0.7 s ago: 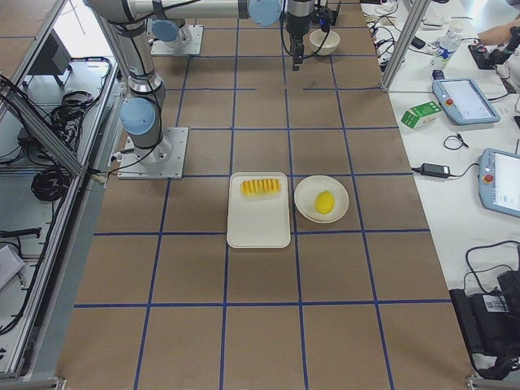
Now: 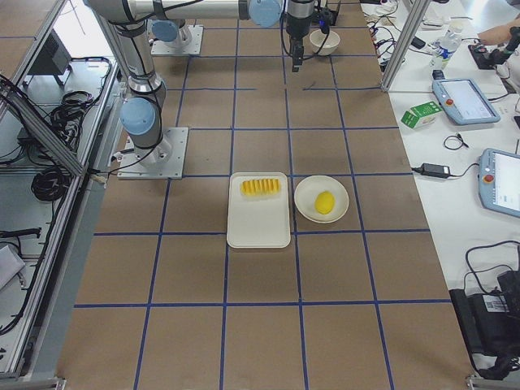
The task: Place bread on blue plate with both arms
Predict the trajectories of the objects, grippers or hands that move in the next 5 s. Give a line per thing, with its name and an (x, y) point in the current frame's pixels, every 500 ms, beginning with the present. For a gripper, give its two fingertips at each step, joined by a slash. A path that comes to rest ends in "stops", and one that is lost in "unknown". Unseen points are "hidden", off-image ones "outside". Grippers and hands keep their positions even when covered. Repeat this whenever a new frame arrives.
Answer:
right gripper: (295, 72)/(295, 67) (291, 96)/(291, 90) (285, 121)/(285, 115) (270, 164)/(270, 157) (261, 183)/(261, 176) (261, 190)/(261, 183) (262, 194)/(262, 186) (264, 193)/(264, 186) (265, 192)/(265, 185) (267, 189)/(267, 183) (271, 188)/(271, 182)

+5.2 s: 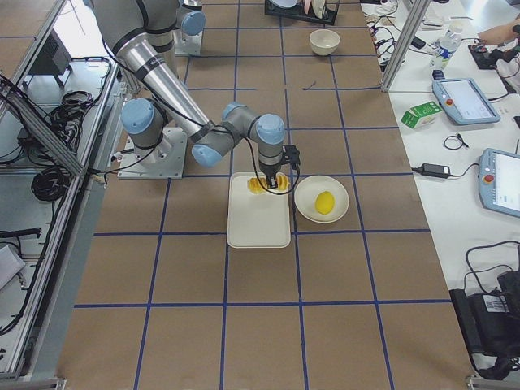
ridged yellow bread: (268, 184) (275, 171) (282, 159) (286, 144) (287, 128) (286, 106) (284, 82) (282, 84) stops
blue plate: (284, 0) (285, 18) (286, 37) (284, 57) (281, 79) (280, 86) stops
right gripper: (272, 188)/(272, 181) (279, 175)/(279, 169) (285, 163)/(285, 157) (289, 148)/(289, 142) (290, 131)/(290, 125) (289, 109)/(289, 103) (287, 85)/(287, 80) (285, 87)/(285, 82) (283, 90)/(283, 84) (289, 90)/(289, 84) (296, 89)/(296, 83)
left gripper: outside outside (285, 32)/(285, 29) (284, 45)/(284, 41) (282, 66)/(282, 63) (281, 71)/(281, 67) (280, 66)/(280, 62) outside outside outside outside

